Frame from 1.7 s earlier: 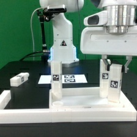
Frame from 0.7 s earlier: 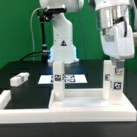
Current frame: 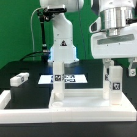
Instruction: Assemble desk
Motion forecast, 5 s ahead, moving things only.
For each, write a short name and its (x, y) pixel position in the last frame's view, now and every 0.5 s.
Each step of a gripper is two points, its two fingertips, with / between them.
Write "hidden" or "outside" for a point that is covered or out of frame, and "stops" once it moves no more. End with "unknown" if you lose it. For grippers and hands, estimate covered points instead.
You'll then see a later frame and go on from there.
white desk leg: (116, 86) (116, 86) (116, 86) (115, 86) (114, 86) (115, 87) (116, 87) (115, 87) (115, 87) (114, 87) (113, 87)
gripper: (112, 74)/(128, 75) (107, 74)/(130, 75) (109, 74)/(128, 75) (111, 75)/(122, 75) (109, 75)/(113, 77) (114, 75)/(115, 77) (108, 75)/(126, 75) (103, 79)/(128, 77) (107, 81)/(125, 79) (107, 80)/(117, 81) (108, 79)/(111, 81)

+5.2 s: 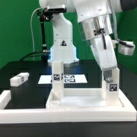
white desk leg: (113, 87) (113, 87) (113, 87) (112, 87) (112, 87) (111, 87) (112, 87) (113, 87) (114, 87) (109, 87) (108, 87)
white desk top: (84, 101) (84, 101) (84, 101) (83, 101) (82, 101) (82, 101) (83, 101) (85, 101) (85, 100) (82, 98) (81, 100)
white desk leg: (58, 80) (58, 80) (57, 80) (56, 80) (55, 80) (55, 80) (57, 80) (59, 80) (59, 79) (60, 76) (59, 78)
gripper: (108, 79)/(110, 82) (108, 78)/(110, 83) (113, 76)/(133, 75) (105, 80)/(128, 78) (101, 81)/(126, 78) (102, 81)/(123, 78) (106, 79)/(117, 79) (110, 79)/(116, 81) (115, 79)/(115, 81) (112, 78)/(110, 81) (104, 68)/(102, 72)

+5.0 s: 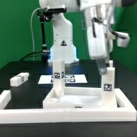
gripper: (104, 68)/(102, 72) (101, 67)/(99, 71) (90, 64)/(91, 66) (74, 61)/(83, 61) (50, 58)/(66, 55) (39, 61)/(56, 59) (27, 63)/(42, 60) (25, 64)/(40, 61) (3, 70)/(18, 68) (3, 72)/(18, 70) (6, 74)/(20, 72)

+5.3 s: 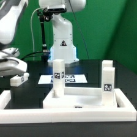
white desk leg: (20, 79) (21, 79) (22, 79) (24, 79) (23, 70) (22, 63) (19, 59) (26, 57) (34, 56) (47, 68) (45, 72)
gripper: (7, 76)/(20, 74) (11, 81)/(24, 80) (15, 81)/(20, 80) (15, 81)/(20, 80) (15, 65)/(21, 65) (13, 66)/(19, 66) (10, 51)/(18, 50) (13, 48)/(22, 47) (28, 41)/(38, 41) (42, 54)/(52, 54) (38, 57)/(48, 57)

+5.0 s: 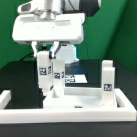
white desk leg: (108, 87) (108, 87) (108, 87) (108, 87) (108, 87) (108, 87) (108, 87) (108, 87) (108, 87) (108, 87) (111, 85)
white desk leg: (45, 72) (49, 77) (51, 80) (51, 82) (49, 82) (48, 82) (48, 82) (48, 82) (48, 82) (52, 83) (56, 84)
white desk leg: (107, 80) (107, 80) (107, 80) (107, 80) (107, 80) (107, 80) (107, 80) (107, 80) (107, 80) (107, 80) (105, 78)
gripper: (38, 57)/(48, 57) (45, 63)/(54, 63) (46, 67)/(55, 67) (46, 68)/(56, 68) (40, 67)/(62, 69) (40, 67)/(62, 69) (39, 58)/(61, 57) (35, 60)/(57, 59) (37, 66)/(59, 65) (43, 70)/(57, 69) (47, 70)/(54, 70)

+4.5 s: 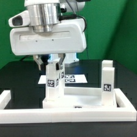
white desk leg: (108, 87) (111, 85) (113, 84) (113, 84) (113, 84) (113, 84) (113, 84) (113, 84) (115, 86) stops
white desk leg: (52, 83) (56, 84) (58, 85) (58, 86) (58, 86) (58, 86) (57, 87) (56, 87) (57, 87) stops
white desk top: (81, 100) (83, 99) (84, 100) (84, 100) (84, 100) (84, 100) (84, 100) (84, 100) (86, 101) stops
white desk leg: (59, 78) (57, 79) (54, 80) (54, 80) (54, 80) (54, 80) (54, 80) (54, 80) (58, 80) stops
white desk leg: (107, 80) (105, 78) (102, 78) (102, 78) (102, 78) (102, 78) (102, 78) (102, 78) (107, 79) stops
gripper: (43, 70)/(57, 69) (47, 70)/(54, 70) (52, 70)/(53, 71) (53, 70)/(53, 73) (47, 71)/(59, 72) (47, 73)/(70, 71) (51, 73)/(64, 72) (53, 72)/(60, 73) (60, 73)/(58, 75) (58, 72)/(61, 76) (52, 73)/(66, 76)

